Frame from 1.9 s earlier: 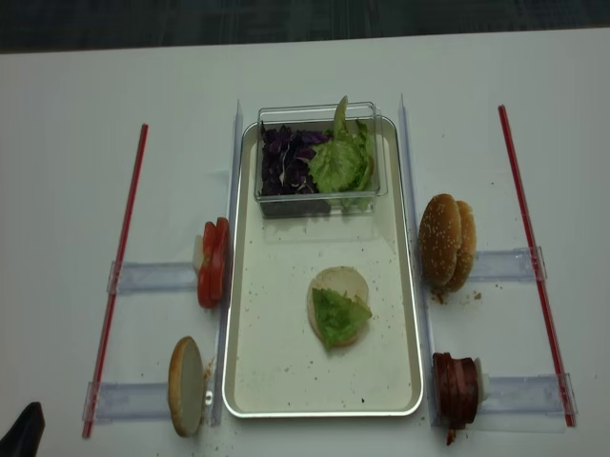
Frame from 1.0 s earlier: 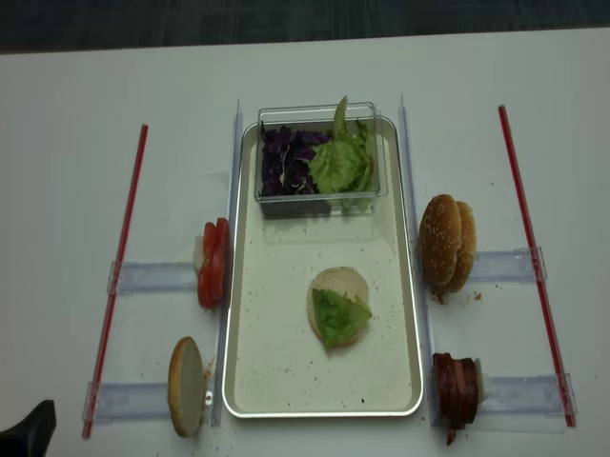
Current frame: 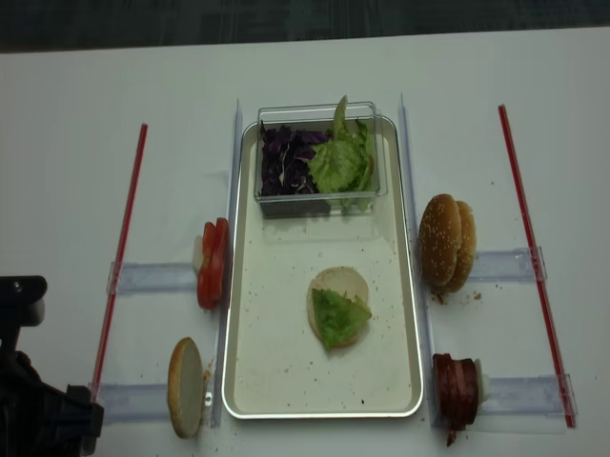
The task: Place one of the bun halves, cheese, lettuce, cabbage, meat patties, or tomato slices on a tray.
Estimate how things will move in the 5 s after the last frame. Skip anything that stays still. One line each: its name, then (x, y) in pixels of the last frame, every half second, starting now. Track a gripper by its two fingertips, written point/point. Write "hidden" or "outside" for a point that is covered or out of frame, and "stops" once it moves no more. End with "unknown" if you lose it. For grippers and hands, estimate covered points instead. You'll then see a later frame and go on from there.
black robot gripper: (15, 455)/(89, 452) (24, 422)/(98, 407) (42, 299)/(108, 296) (57, 250)/(120, 246) (72, 248)/(133, 241) (146, 252)/(205, 249) (188, 263)/(247, 256) (200, 268)/(258, 261) (204, 265)/(261, 262) (210, 263)/(254, 263) (217, 262)/(240, 263)

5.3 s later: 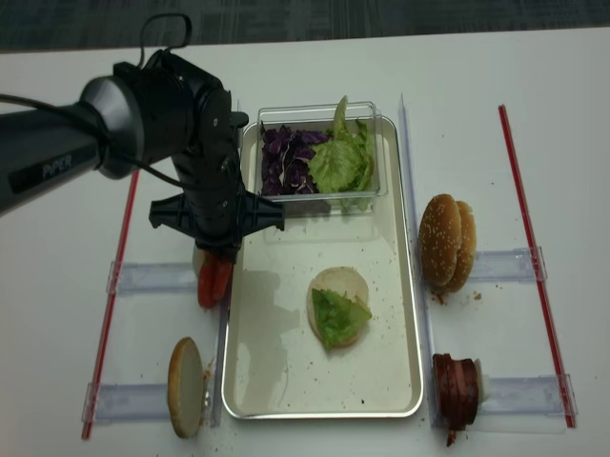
red tomato slice: (224, 261) (218, 253) (207, 241) (253, 259) (296, 263) (336, 255) (352, 260) (350, 277) (347, 293) (345, 300) (343, 299)
black robot gripper: (220, 261)/(232, 262) (213, 252)/(224, 253) (202, 236)/(213, 237) (249, 257)/(259, 257) (292, 264)/(301, 262) (331, 258)/(340, 256) (346, 264)/(355, 262) (344, 279)/(352, 276) (341, 293)/(349, 291) (337, 297)/(347, 295) (334, 293)/(347, 290)

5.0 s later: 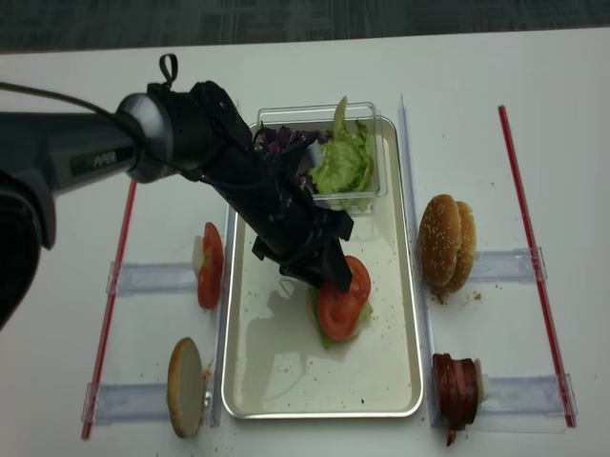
black robot gripper: (334, 292)/(347, 289) (314, 281)/(343, 276) (314, 272)/(346, 265) (317, 248)/(351, 241) (313, 209)/(350, 204) (260, 202)/(302, 207) (180, 202)/(226, 213) (121, 193)/(169, 197) (77, 189)/(127, 188) (62, 198)/(112, 196) (53, 274)/(107, 271)

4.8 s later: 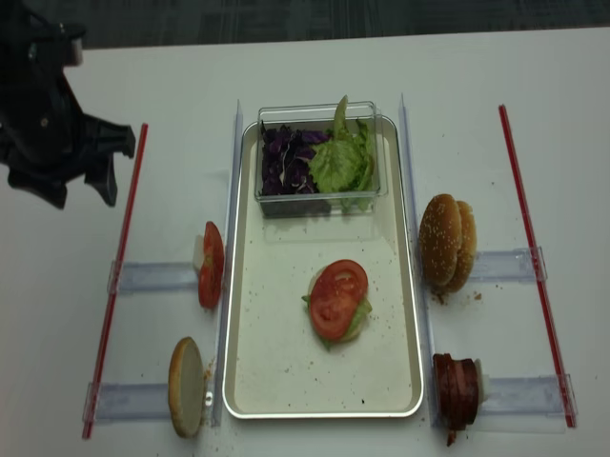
black robot gripper: (61, 208)/(112, 206) (44, 346)/(101, 342) (13, 411)/(79, 402) (0, 454)/(55, 443) (0, 442)/(50, 437) (0, 398)/(39, 396) (0, 405)/(35, 403) (0, 408)/(36, 406) (0, 408)/(41, 406) stops

